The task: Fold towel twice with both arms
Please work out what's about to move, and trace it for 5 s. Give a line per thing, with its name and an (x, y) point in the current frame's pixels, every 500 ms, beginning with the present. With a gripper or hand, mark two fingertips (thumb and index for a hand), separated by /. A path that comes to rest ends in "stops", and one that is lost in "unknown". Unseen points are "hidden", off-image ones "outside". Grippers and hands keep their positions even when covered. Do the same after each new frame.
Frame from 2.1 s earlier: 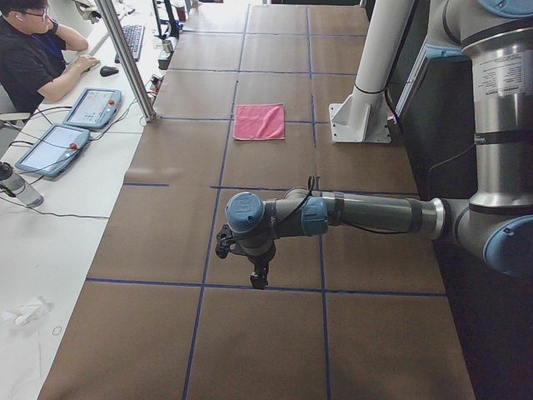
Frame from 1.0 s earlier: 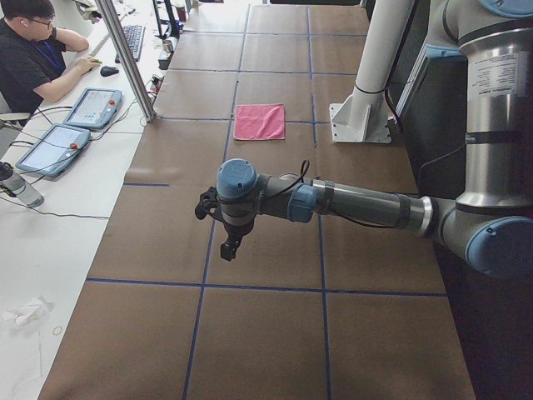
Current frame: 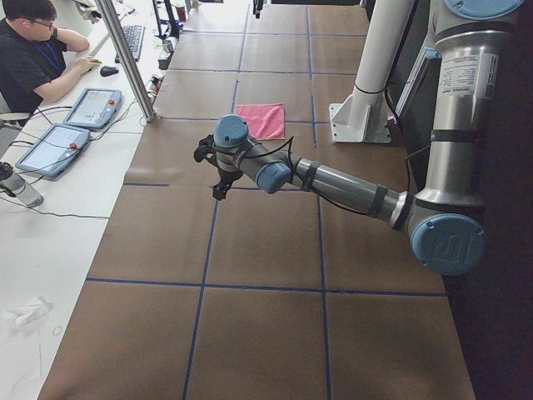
robot's left gripper: (225, 194)/(240, 174) (245, 167)/(251, 147) (266, 144)/(266, 131) (277, 141)/(277, 128) (280, 140)/(279, 127) (281, 140)/(280, 127) (281, 140)/(280, 126) (281, 140)/(279, 126) (281, 140)/(279, 126) (281, 140)/(280, 126) (285, 139)/(284, 124)
robot's right gripper: (259, 23)/(256, 20) (263, 48)/(264, 43) (272, 75)/(275, 69) (277, 94)/(282, 88) (280, 104)/(284, 97) (282, 107)/(286, 102) (281, 108)/(284, 104) stops

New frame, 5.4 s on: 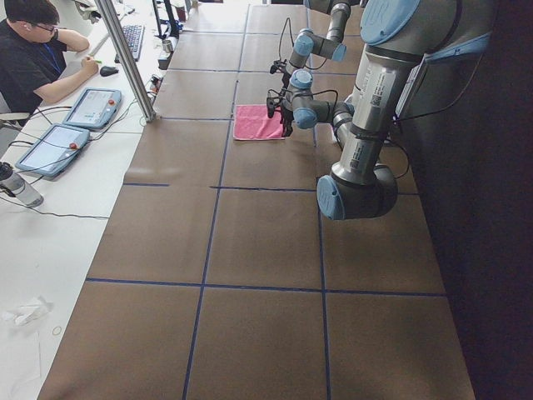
robot's left gripper: (283, 138)/(282, 124) (281, 137)/(280, 128) (280, 140)/(278, 132) (280, 141)/(278, 132) (280, 141)/(279, 132) (283, 141)/(281, 132) (284, 141)/(283, 133) (283, 139)/(283, 136) (283, 136)/(283, 136) (282, 130)/(282, 130) (286, 117)/(286, 117)
robot's right gripper: (281, 105)/(281, 105) (281, 105)/(281, 105) (280, 105)/(280, 105) (280, 105)/(280, 105) (280, 105)/(280, 105) (280, 105)/(280, 105) (280, 105)/(280, 105) (280, 105)/(280, 105) (280, 105)/(280, 105) (280, 102)/(280, 102) (284, 91)/(284, 91)

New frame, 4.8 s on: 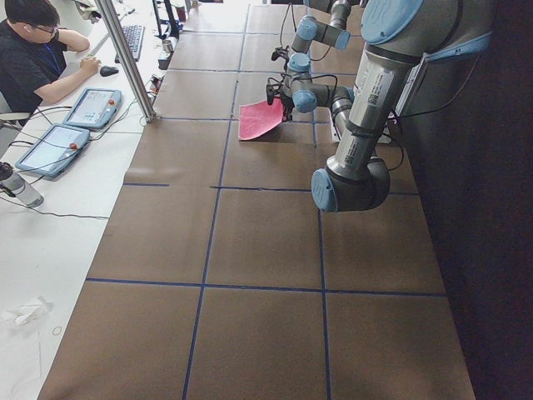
robot's left gripper: (284, 121)/(284, 121) (288, 113)/(288, 113) (279, 119)/(279, 119) (268, 122)/(268, 122) (259, 126)/(259, 126) (255, 129)/(255, 129) (249, 134)/(248, 130) (245, 135)/(246, 121) (258, 136)/(259, 121) (270, 140)/(268, 127) (271, 142)/(270, 132)
robot's right gripper: (282, 95)/(282, 95) (287, 88)/(287, 88) (285, 93)/(285, 93) (276, 96)/(276, 96) (263, 102)/(263, 102) (258, 104)/(258, 104) (252, 103)/(255, 100) (245, 97)/(251, 88) (243, 77)/(245, 68) (247, 63)/(247, 54) (249, 60)/(249, 51)

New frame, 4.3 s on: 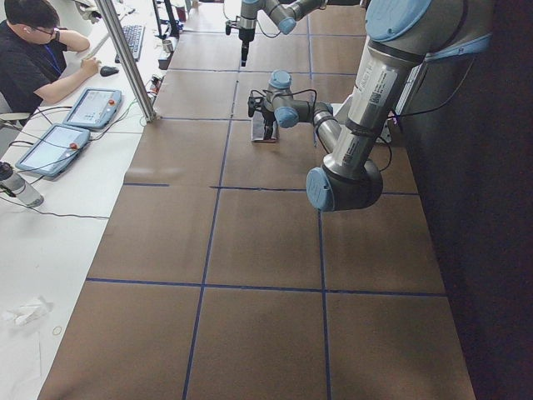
pink and grey towel: (264, 123) (264, 123) (264, 123) (264, 123) (264, 123) (264, 123) (264, 123) (264, 120) (263, 117) (262, 113) (262, 112)
hand on the left: outside outside outside outside outside outside (43, 7)/(39, 2) (43, 11)/(39, 5) (43, 17)/(39, 11) (42, 19)/(39, 14) (42, 21)/(38, 15)
robot's left gripper: (267, 140)/(267, 125) (271, 140)/(270, 131) (271, 142)/(270, 133) (272, 142)/(270, 134) (273, 142)/(272, 134) (273, 140)/(272, 137) (273, 136)/(273, 136) (272, 123)/(272, 123) (267, 109)/(267, 109) (266, 102)/(266, 102) (267, 100)/(267, 99)
robot's right gripper: (245, 66)/(245, 57) (249, 60)/(249, 52) (249, 60)/(249, 51) (249, 60)/(249, 51) (249, 59)/(249, 51) (249, 60)/(249, 51) (249, 60)/(249, 51) (249, 60)/(249, 51) (249, 57)/(249, 49) stops

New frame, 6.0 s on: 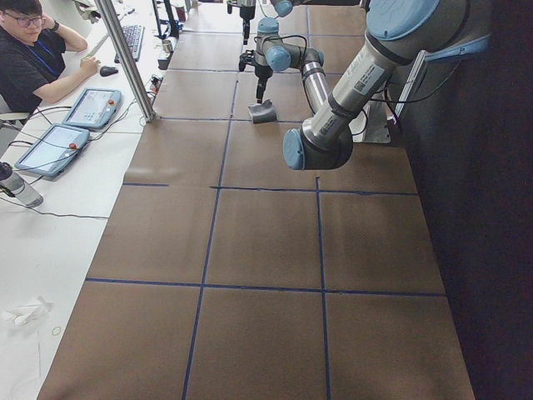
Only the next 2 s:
robot's left gripper: (255, 113)/(261, 100) (230, 158)/(245, 144) (228, 231)/(242, 207) (244, 281)/(252, 252) (252, 294)/(260, 265)
robot's right gripper: (247, 42)/(246, 34) (255, 21)/(252, 13) (272, 10)/(269, 3) (282, 11)/(281, 4) (282, 12)/(281, 6)

